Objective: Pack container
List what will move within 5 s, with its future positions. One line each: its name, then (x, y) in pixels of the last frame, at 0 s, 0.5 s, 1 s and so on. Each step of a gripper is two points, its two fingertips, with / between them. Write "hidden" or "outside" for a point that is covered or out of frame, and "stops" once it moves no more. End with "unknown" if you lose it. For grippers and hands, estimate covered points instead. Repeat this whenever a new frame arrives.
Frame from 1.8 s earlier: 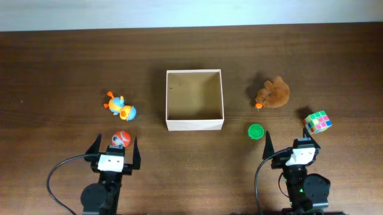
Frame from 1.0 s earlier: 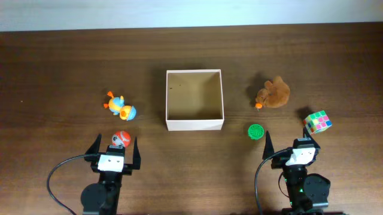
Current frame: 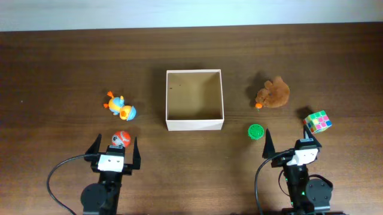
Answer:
multicolored puzzle cube: (318, 122) (318, 122) hidden (318, 122) (318, 122) (318, 123) (317, 124) (317, 124) (317, 125) (316, 124) (309, 103)
robot's right gripper: (268, 130)/(301, 126) (281, 132)/(317, 129) (267, 105)/(300, 102) (282, 110)/(310, 126) (305, 112)/(322, 137) (317, 114)/(329, 139) (314, 111)/(326, 133) (315, 110)/(326, 131) (313, 117)/(321, 133) (313, 118)/(320, 131) (305, 100)/(313, 111)

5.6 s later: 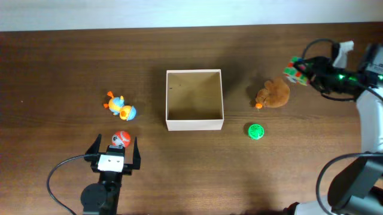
multicolored puzzle cube: (297, 71) (217, 73) (187, 106) (186, 107) (186, 107) (186, 107) (186, 107) hidden hidden hidden (205, 100)
robot's right gripper: (292, 64)/(299, 72) (212, 72)/(221, 71) (194, 75)/(211, 72) (195, 78)/(214, 77) (173, 97)/(192, 92) (176, 101)/(194, 97) (181, 101)/(200, 101) (178, 98)/(197, 100) (179, 103)/(196, 105) (190, 97)/(205, 99) (194, 92)/(212, 94)

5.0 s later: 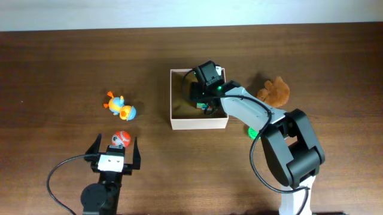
multicolored puzzle cube: (205, 100) (206, 100) (207, 100) hidden hidden hidden hidden (209, 87) hidden hidden hidden
robot's right gripper: (194, 92)/(212, 94) (190, 82)/(210, 82) (203, 96)/(205, 96) (195, 109)/(198, 108) (197, 106)/(201, 106) (201, 98)/(205, 97) (209, 97)/(213, 96) (186, 99)/(191, 97) (193, 85)/(200, 83) (190, 83)/(199, 81) (189, 86)/(198, 84)

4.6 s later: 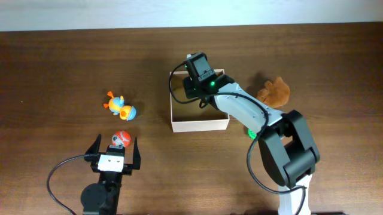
multicolored puzzle cube: hidden hidden hidden hidden hidden (217, 88) (215, 89) (213, 90) (209, 91) hidden (209, 91)
robot's right gripper: (190, 84)/(198, 81) (189, 86)/(198, 84) (192, 86)/(200, 84) (195, 87)/(203, 84) (195, 88)/(203, 85) (180, 99)/(188, 95) (178, 104)/(186, 100) (177, 108)/(184, 104) (175, 112)/(184, 106) (173, 90)/(191, 79) (212, 58)/(243, 52)

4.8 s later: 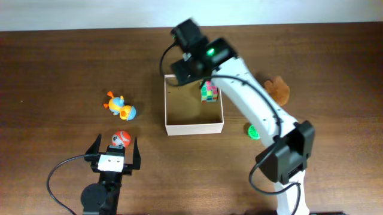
brown plush animal: (274, 93) (274, 93) (274, 93) (274, 94) (273, 94) (271, 93) (270, 92) (270, 93) (270, 95) (269, 92) (258, 76)
robot's right gripper: (184, 71)/(212, 58) (252, 56)/(282, 63) (258, 79)/(282, 88) (265, 88)/(285, 98) (272, 91)/(276, 93) (270, 91)/(278, 95) (264, 85)/(284, 94) (262, 85)/(283, 94) (270, 92)/(273, 93) (269, 89)/(272, 91) (262, 68)/(265, 69)

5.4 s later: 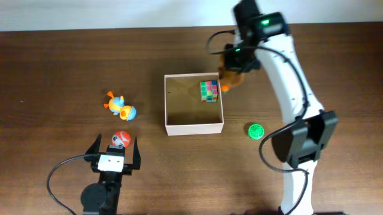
brown plush animal: (232, 73) (193, 84) (180, 83) (180, 84) (182, 82) (182, 82) (180, 85) (179, 90) (181, 96) stops
robot's right gripper: (227, 69)/(230, 70) (194, 78)/(198, 79) (185, 82)/(187, 85) (187, 84)/(189, 88) (189, 77)/(191, 80) (190, 80)/(192, 84) (180, 78)/(189, 92) (175, 75)/(192, 96) (172, 78)/(195, 93) (223, 66)/(248, 84) (240, 84)/(263, 100)

